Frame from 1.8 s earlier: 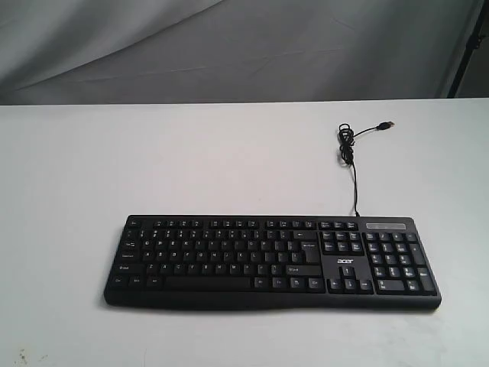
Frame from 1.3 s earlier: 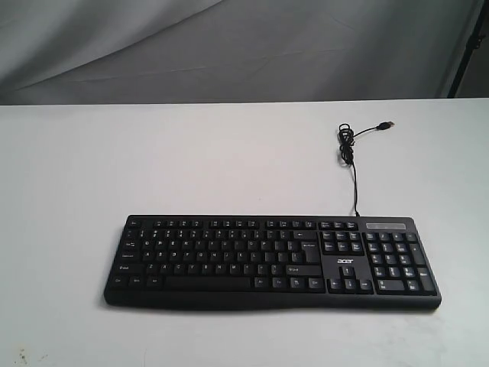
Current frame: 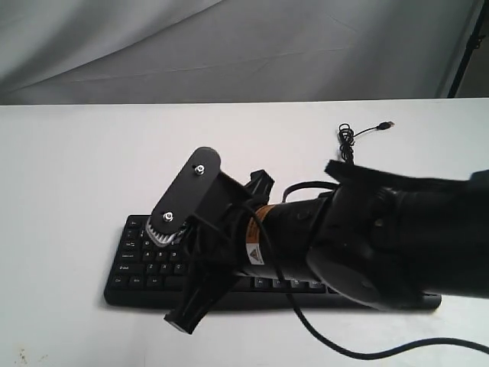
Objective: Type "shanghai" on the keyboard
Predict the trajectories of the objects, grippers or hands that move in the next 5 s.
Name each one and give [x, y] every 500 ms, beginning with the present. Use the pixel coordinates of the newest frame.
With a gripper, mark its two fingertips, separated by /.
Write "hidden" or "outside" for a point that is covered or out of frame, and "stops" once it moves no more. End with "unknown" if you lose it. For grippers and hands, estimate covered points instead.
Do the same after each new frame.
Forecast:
robot's right gripper: [182, 243]/[182, 243] [152, 234]/[152, 234] [150, 247]/[150, 247] [151, 248]/[151, 248] [157, 246]/[157, 246] [158, 249]/[158, 249] [155, 235]/[155, 235] [208, 243]/[208, 243] [208, 245]/[208, 245] [209, 250]/[209, 250] [210, 245]/[210, 245]

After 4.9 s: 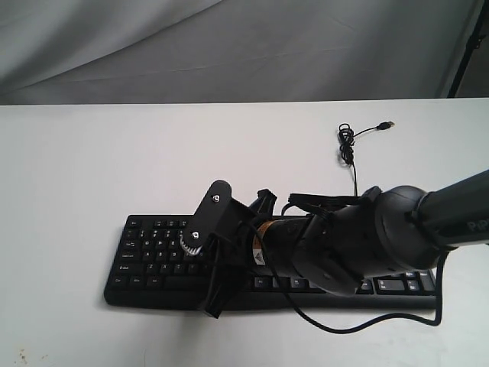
robot's right gripper: [208, 247]/[208, 247] [211, 245]/[211, 245] [210, 246]/[210, 246] [173, 231]/[173, 231] [143, 250]/[143, 250] [140, 251]/[140, 251] [141, 255]/[141, 255] [140, 254]/[140, 254] [183, 230]/[183, 230] [212, 256]/[212, 256] [213, 261]/[213, 261]

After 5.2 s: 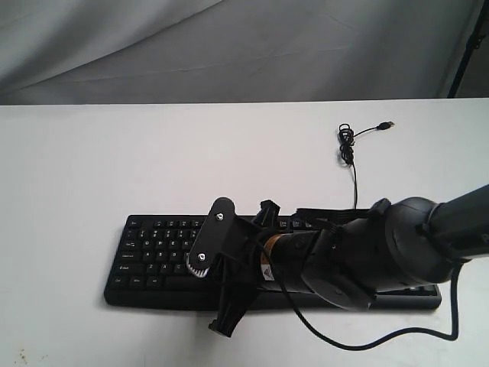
robot's right gripper: [214, 262]/[214, 262] [215, 259]/[215, 259] [198, 233]/[198, 233] [195, 249]/[195, 249] [195, 248]/[195, 248] [196, 251]/[196, 251] [196, 251]/[196, 251] [210, 241]/[210, 241] [209, 244]/[209, 244] [210, 251]/[210, 251] [210, 252]/[210, 252]

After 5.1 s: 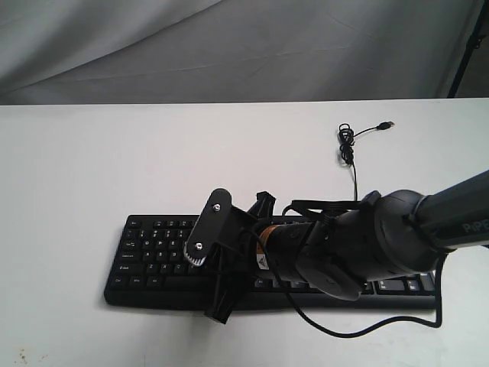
robot's right gripper: [210, 252]/[210, 252] [207, 245]/[207, 245] [134, 242]/[134, 242] [139, 249]/[139, 249] [143, 253]/[143, 253] [142, 253]/[142, 253] [223, 226]/[223, 226] [231, 230]/[231, 230] [232, 234]/[232, 234] [233, 238]/[233, 238] [234, 213]/[234, 213]

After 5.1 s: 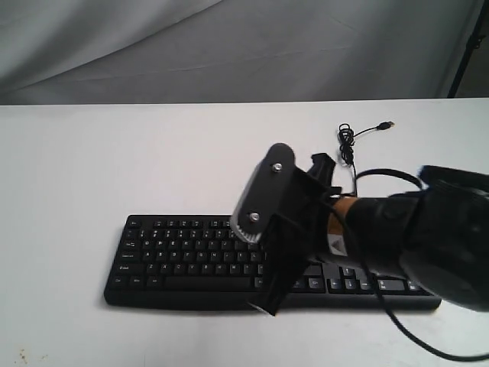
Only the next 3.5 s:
robot's right gripper: [249, 222]/[249, 222] [331, 278]/[331, 278] [451, 220]/[451, 220] outside outside outside stops

